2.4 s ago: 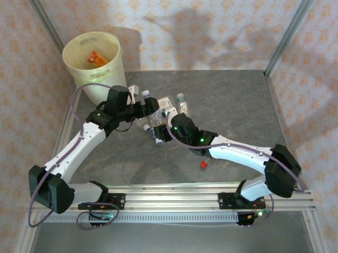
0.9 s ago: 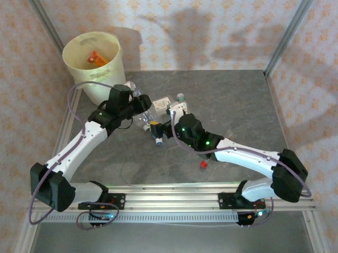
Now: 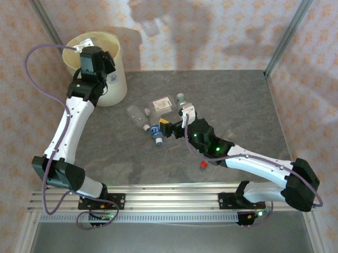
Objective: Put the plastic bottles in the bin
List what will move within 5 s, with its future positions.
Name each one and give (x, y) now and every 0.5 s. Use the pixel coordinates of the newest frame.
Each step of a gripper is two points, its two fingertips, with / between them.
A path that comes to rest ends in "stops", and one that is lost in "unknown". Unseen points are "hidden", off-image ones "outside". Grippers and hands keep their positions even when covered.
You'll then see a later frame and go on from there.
clear ribbed bottle with white cap: (104, 62) hidden hidden hidden hidden (91, 66) stops
clear smooth bottle with white cap: (138, 117) (138, 117) (138, 117) (138, 117) (138, 117) (138, 117) (138, 117) (138, 117) (138, 117) (136, 119) (133, 112)
robot's left gripper: (94, 61)/(104, 56) (73, 38)/(84, 32) (75, 45)/(85, 40) (78, 55)/(94, 46) (79, 58)/(97, 46) (108, 71)/(128, 62) (121, 107)/(138, 98) (125, 119)/(139, 110) (129, 124)/(141, 115) (129, 123)/(140, 117) (129, 118)/(139, 113)
robot's right gripper: (162, 119)/(181, 111) (164, 119)/(183, 111) (165, 121)/(183, 113) (165, 122)/(184, 114) (166, 121)/(184, 114) (169, 118)/(188, 114) (173, 116)/(192, 114) stops

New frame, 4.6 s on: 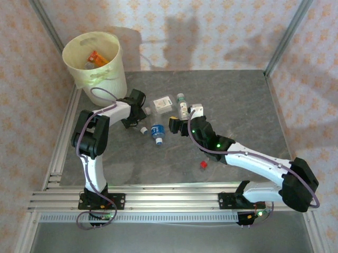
clear smooth bottle with white cap: (135, 120) (132, 110) (130, 100) (120, 67) (110, 43) hidden hidden (105, 61) hidden hidden hidden
robot's left gripper: (129, 123)/(139, 117) (129, 115)/(139, 111) (129, 100)/(139, 96) (114, 65)/(126, 61) (96, 38)/(109, 34) (83, 30)/(95, 27) (80, 40)/(97, 34) (80, 42)/(99, 33) (90, 50)/(106, 39) (102, 59)/(116, 46) (125, 76)/(138, 64)
robot's right gripper: (173, 118)/(192, 116) (171, 118)/(190, 116) (170, 118)/(189, 116) (170, 118)/(189, 115) (170, 117)/(189, 114) (170, 118)/(189, 115) (172, 117)/(191, 115) (172, 117)/(192, 115) (183, 116)/(202, 117) (179, 119)/(196, 118) (178, 118)/(192, 116)

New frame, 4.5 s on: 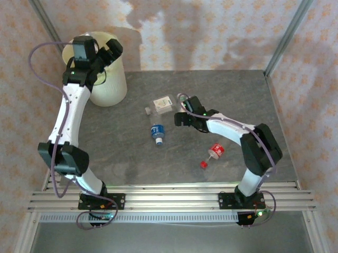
green-collared bottle: (183, 107) (184, 107) (184, 108) (185, 107) (181, 108) (174, 110) (172, 107) (155, 91) hidden hidden hidden
robot's left gripper: (102, 59)/(117, 46) (125, 77)/(138, 64) (130, 79)/(141, 65) (143, 90)/(155, 78) (167, 107)/(180, 99) (171, 113)/(183, 107) (173, 109)/(180, 105) (155, 93)/(165, 90) (127, 69)/(138, 65) (104, 44)/(115, 39) (80, 44)/(92, 39)
robot's right gripper: (179, 119)/(196, 118) (178, 118)/(192, 116) (180, 116)/(190, 115) (186, 116)/(195, 115) (177, 120)/(186, 116) (172, 121)/(180, 117) (168, 121)/(180, 115) (177, 112)/(194, 106) (182, 113)/(200, 108) stops

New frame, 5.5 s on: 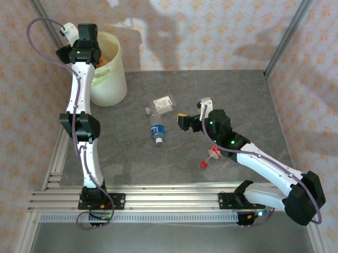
blue-label bottle: (157, 128) (157, 128) (157, 128) (157, 128) (157, 128) (157, 128) (157, 128) (157, 128) (158, 128) (157, 125) (152, 112)
robot's left gripper: (60, 53)/(76, 43) (61, 54)/(77, 43) (87, 54)/(103, 44) (110, 71)/(132, 63) (136, 110)/(154, 103) (145, 121)/(163, 116) (147, 130)/(165, 126) (150, 132)/(165, 130) (153, 131)/(164, 130) (152, 131)/(163, 130) (148, 113)/(160, 111)

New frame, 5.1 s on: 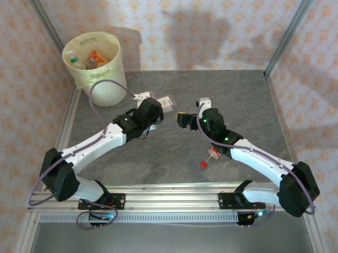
blue-label bottle: (151, 110) (129, 90) (113, 68) (106, 54) hidden hidden (106, 59) (106, 59) (106, 59) hidden hidden
robot's left gripper: (146, 112)/(158, 110) (127, 98)/(138, 94) (106, 71)/(119, 66) (96, 52)/(108, 45) (81, 50)/(90, 41) (81, 52)/(87, 39) (81, 50)/(87, 32) (86, 42)/(95, 23) (99, 43)/(111, 26) (112, 51)/(125, 37) (111, 63)/(125, 50)
robot's right gripper: (181, 113)/(199, 110) (202, 106)/(221, 111) (211, 109)/(230, 117) (213, 111)/(232, 118) (214, 110)/(233, 119) (217, 111)/(236, 119) (226, 117)/(243, 129) (226, 131)/(240, 145) (221, 135)/(233, 147) (222, 136)/(232, 147) (224, 135)/(230, 141)

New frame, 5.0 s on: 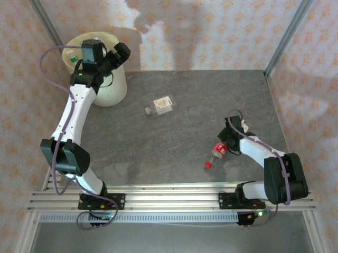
red-label cola bottle: (221, 147) (211, 124) (201, 101) (187, 87) (170, 79) (146, 67) (113, 49) (79, 32) (81, 43) (89, 52) (92, 55)
robot's left gripper: (111, 63)/(125, 50) (129, 73)/(144, 63) (164, 92)/(174, 91) (185, 100)/(189, 105) (185, 97)/(189, 101) (129, 71)/(141, 70) (95, 48)/(106, 42) (85, 45)/(94, 38) (86, 54)/(99, 42) (91, 52)/(106, 38) (153, 66)/(172, 70)
robot's right gripper: (224, 135)/(230, 141) (216, 111)/(222, 115) (201, 80)/(205, 82) (183, 75)/(185, 75) (179, 71)/(185, 73) (202, 77)/(218, 84) (206, 92)/(224, 100) (208, 95)/(226, 103) stops

